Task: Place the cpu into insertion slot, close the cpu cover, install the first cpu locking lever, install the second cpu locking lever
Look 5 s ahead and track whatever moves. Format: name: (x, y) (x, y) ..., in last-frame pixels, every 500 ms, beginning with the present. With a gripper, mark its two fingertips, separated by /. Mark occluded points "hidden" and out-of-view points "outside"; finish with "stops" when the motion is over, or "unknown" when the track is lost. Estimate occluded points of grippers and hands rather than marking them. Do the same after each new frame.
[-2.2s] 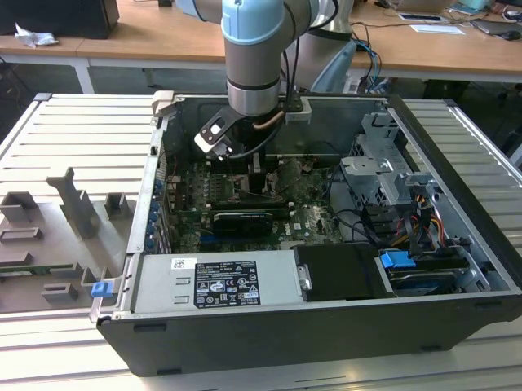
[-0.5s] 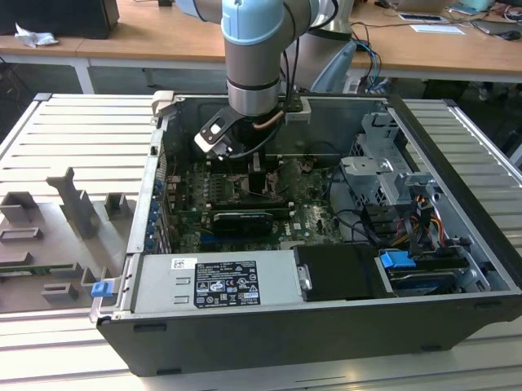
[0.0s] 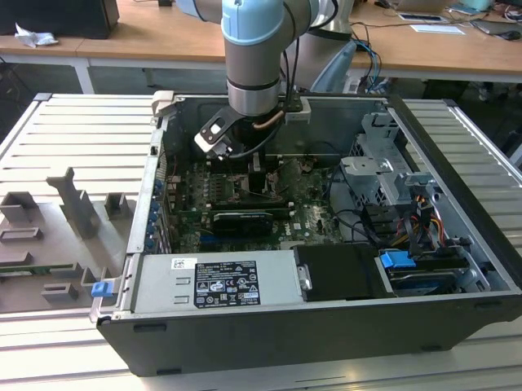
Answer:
gripper: (256, 196)/(254, 177) (256, 196)/(255, 177) (257, 196)/(255, 180) (257, 196)/(255, 177) (257, 194)/(255, 176) (256, 189)/(255, 180) (256, 184)/(256, 183) (256, 183)/(256, 182) stops

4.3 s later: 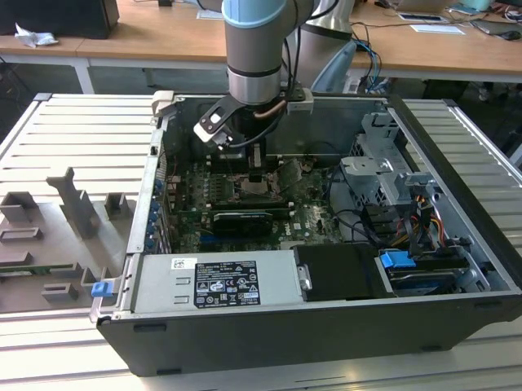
gripper: (256, 182)/(256, 181) (256, 180)/(256, 179) (259, 179)/(259, 179) (264, 173)/(264, 173) (269, 170)/(269, 170) (270, 165)/(270, 165) (279, 165)/(279, 165) (288, 165)/(288, 165) (294, 165)/(294, 165) (303, 165)/(303, 164) (308, 165)/(308, 165)

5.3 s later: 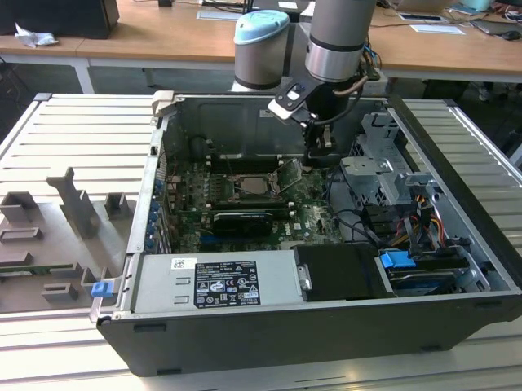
gripper: (309, 166)/(309, 165) (310, 168)/(310, 168) (307, 168)/(307, 168) (302, 168)/(302, 168) (301, 168)/(301, 168) (300, 168)/(300, 168) (299, 168)/(299, 168) stops

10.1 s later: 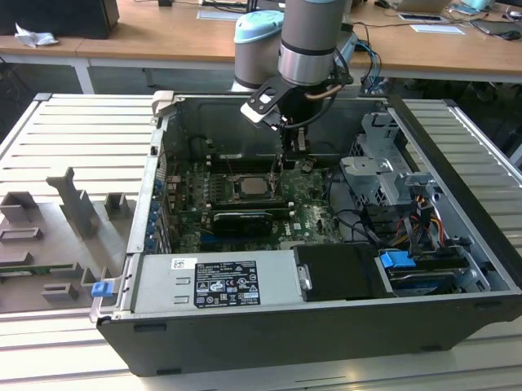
hinged metal CPU cover: (275, 169) (274, 169) (273, 169) (273, 169) (268, 173) (257, 182) (255, 185) stops
gripper: (287, 169)/(287, 169) (287, 169)/(287, 169) (286, 169)/(286, 169) (285, 169)/(285, 169) (283, 169)/(283, 169) (282, 169)/(282, 169) (279, 169)/(279, 169) (276, 169)/(276, 169) (269, 175)/(269, 174) (263, 176)/(263, 175) (259, 176)/(259, 175)

